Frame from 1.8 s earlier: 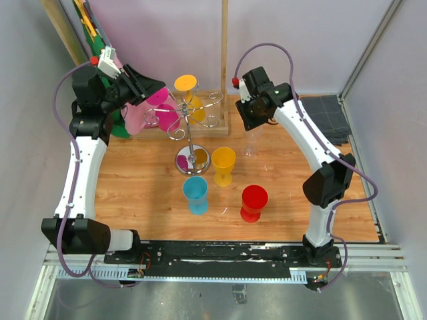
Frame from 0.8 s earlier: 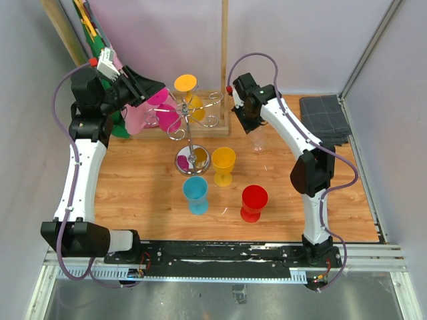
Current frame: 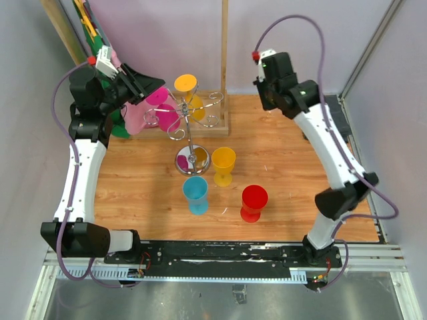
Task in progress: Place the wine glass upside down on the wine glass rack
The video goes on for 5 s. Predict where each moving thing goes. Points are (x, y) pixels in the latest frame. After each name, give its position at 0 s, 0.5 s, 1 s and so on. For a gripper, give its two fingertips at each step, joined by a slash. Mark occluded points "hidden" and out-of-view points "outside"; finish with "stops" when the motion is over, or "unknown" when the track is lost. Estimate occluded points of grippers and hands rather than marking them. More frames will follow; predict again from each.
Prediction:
clear wine glass: hidden (266, 61) (252, 32) (241, 27) (223, 38) (204, 51) (191, 63) (192, 62) (193, 60) stops
robot's left gripper: (159, 84)/(163, 81) (164, 79)/(166, 76) (163, 67)/(162, 64) (163, 62)/(157, 59) (168, 63)/(157, 61) (165, 60)/(153, 60) (159, 56)/(152, 56) (160, 57)/(152, 56) (161, 57)/(152, 57) (161, 58)/(152, 57) (158, 58)/(157, 58)
robot's right gripper: (267, 101)/(268, 100) (270, 67)/(271, 66) (270, 35)/(270, 35) (267, 32)/(266, 32) (244, 45)/(243, 45) (233, 52)/(232, 52) (218, 62)/(217, 62) (219, 61)/(218, 61) (221, 59)/(220, 59) stops

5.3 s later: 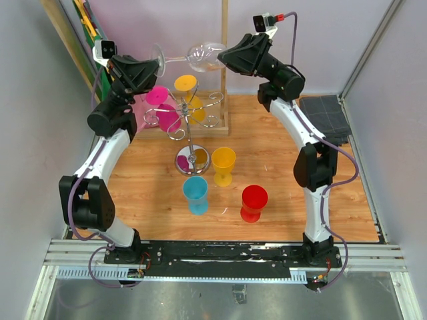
clear wine glass: (193, 58) (190, 58) (185, 59) (167, 61) (141, 63) (124, 87) (132, 117) (149, 145) (156, 140) (160, 135) (163, 128)
robot's left gripper: (159, 60)/(158, 60) (158, 58)/(156, 58) (156, 57)/(155, 57) (135, 60)/(134, 60) (122, 57)/(122, 57) (111, 81)/(111, 80) (103, 107)/(103, 106) (138, 136)/(138, 135) (146, 127)/(146, 126) (152, 120)/(152, 119) (156, 112)/(156, 111)
robot's right gripper: (223, 56)/(217, 56) (228, 56)/(218, 56) (240, 53)/(230, 54) (269, 45)/(260, 43) (269, 44)/(259, 42) (271, 42)/(261, 39) (273, 41)/(263, 38) (275, 41)/(266, 39) (274, 43)/(266, 42) stops

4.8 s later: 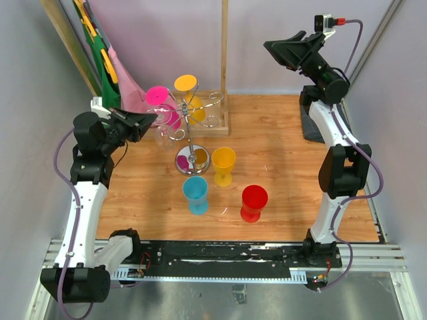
clear wine glass: (163, 131) (162, 123) (157, 120) (152, 122) (156, 129) (158, 133) (158, 137) stops
robot's left gripper: (156, 115)/(156, 115) (154, 108)/(154, 107) (148, 104)/(148, 104) (142, 106)/(142, 106) (146, 116)/(147, 115) (150, 121)/(150, 120) (152, 124)/(152, 116) (152, 129)/(154, 120) (153, 126)/(156, 118) (143, 118)/(150, 112) (144, 121)/(152, 115)
robot's right gripper: (274, 44)/(266, 43) (273, 45)/(265, 44) (273, 45)/(265, 44) (273, 45)/(265, 44) (274, 44)/(266, 44) (273, 45)/(266, 45) (272, 48)/(264, 48) (269, 53)/(262, 53) (248, 87)/(249, 89) (236, 132)/(244, 131) (232, 152)/(240, 150)

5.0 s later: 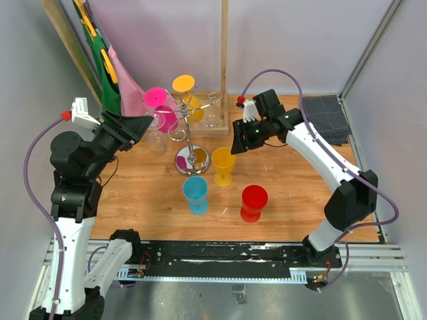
yellow wine glass: (223, 165) (223, 165) (225, 171) (242, 135) (257, 84) (237, 47) (230, 43) (221, 52) (208, 63) (197, 70) (190, 73)
robot's left gripper: (144, 121)/(152, 115) (144, 121)/(151, 115) (144, 121)/(151, 115) (144, 121)/(152, 115) (145, 116)/(153, 109) (150, 107)/(156, 101) (160, 99)/(159, 93) (159, 90)/(148, 87) (151, 91)/(135, 91) stops
robot's right gripper: (232, 153)/(240, 150) (231, 158)/(236, 156) (234, 159)/(234, 158) (251, 126)/(252, 126) (268, 77)/(269, 77) (262, 48)/(263, 47) (256, 40)/(256, 40) (236, 52)/(236, 52) (222, 59)/(222, 58) (211, 65)/(211, 65) (207, 66)/(207, 66)

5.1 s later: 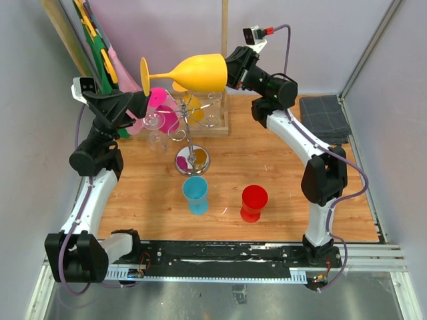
yellow wine glass: (189, 73) (177, 86) (171, 85) (167, 86) (169, 95) (181, 115) (182, 134) (187, 150) (190, 154) (191, 153) (188, 148)
robot's left gripper: (149, 90)/(132, 91) (141, 91)/(138, 91) (141, 95)/(140, 95) (134, 92)/(133, 92) (139, 108)/(138, 108) (156, 114)/(156, 114) (168, 125)/(167, 124) (176, 140)/(176, 140) (184, 142)/(184, 142) (187, 139)/(187, 138) (185, 134)/(186, 134)
robot's right gripper: (204, 69)/(203, 69) (189, 79)/(188, 79) (189, 80)/(185, 80) (209, 73)/(204, 73) (242, 61)/(239, 59) (244, 67)/(244, 64) (249, 74)/(249, 72) (252, 76)/(252, 74) (252, 80)/(252, 78) (259, 78)/(259, 76) (261, 78)/(261, 75)

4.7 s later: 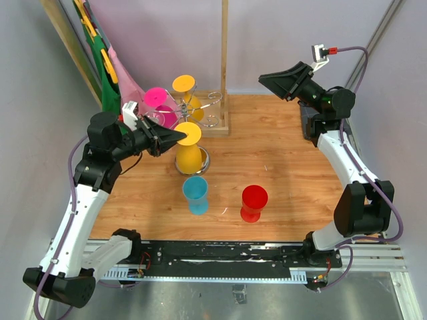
yellow wine glass: (188, 149) (188, 147) (187, 143) (186, 143) (188, 141) (184, 140) (180, 140) (180, 141) (177, 139) (174, 138) (172, 139)
robot's left gripper: (186, 135)/(186, 135) (186, 133)/(187, 133) (185, 129)/(186, 129) (186, 129)/(186, 129) (188, 127)/(188, 127) (184, 124)/(184, 124) (179, 127)/(180, 126) (179, 127)/(179, 127) (178, 125)/(178, 124) (172, 124)/(172, 123) (169, 126)/(170, 126)

